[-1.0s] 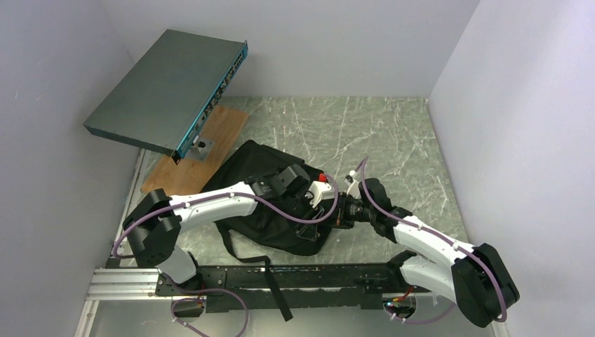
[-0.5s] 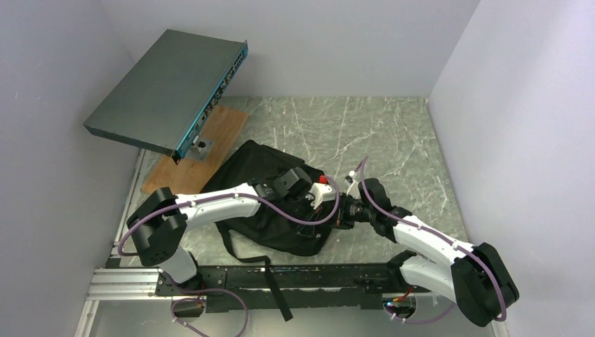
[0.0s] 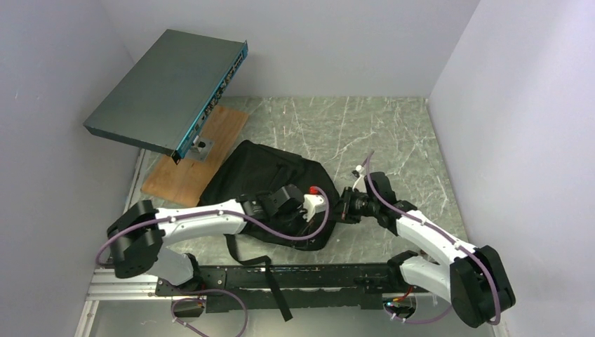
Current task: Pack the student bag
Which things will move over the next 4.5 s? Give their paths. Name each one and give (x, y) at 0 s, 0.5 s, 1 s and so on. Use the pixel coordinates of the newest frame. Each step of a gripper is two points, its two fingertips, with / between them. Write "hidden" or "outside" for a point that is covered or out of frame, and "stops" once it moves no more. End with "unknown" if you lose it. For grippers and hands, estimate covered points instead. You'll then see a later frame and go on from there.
black backpack: (270, 195) (279, 193) (288, 191) (296, 191) stops
left gripper: (308, 233)/(302, 236) (291, 239)/(286, 243) (288, 237)/(284, 240) (296, 236)/(292, 240) (297, 232)/(292, 236) (297, 237)/(291, 241) (303, 244)/(297, 248) (298, 237)/(292, 241) (297, 241)/(282, 245) (227, 179)/(242, 206)
right gripper: (335, 213)/(335, 218) (344, 198)/(345, 202) (351, 191)/(352, 195) (361, 191)/(362, 195) (365, 187)/(366, 191) (359, 183)/(357, 194) (359, 207)/(359, 213) (360, 212)/(361, 215) (362, 189)/(379, 199) (395, 166)/(415, 193)

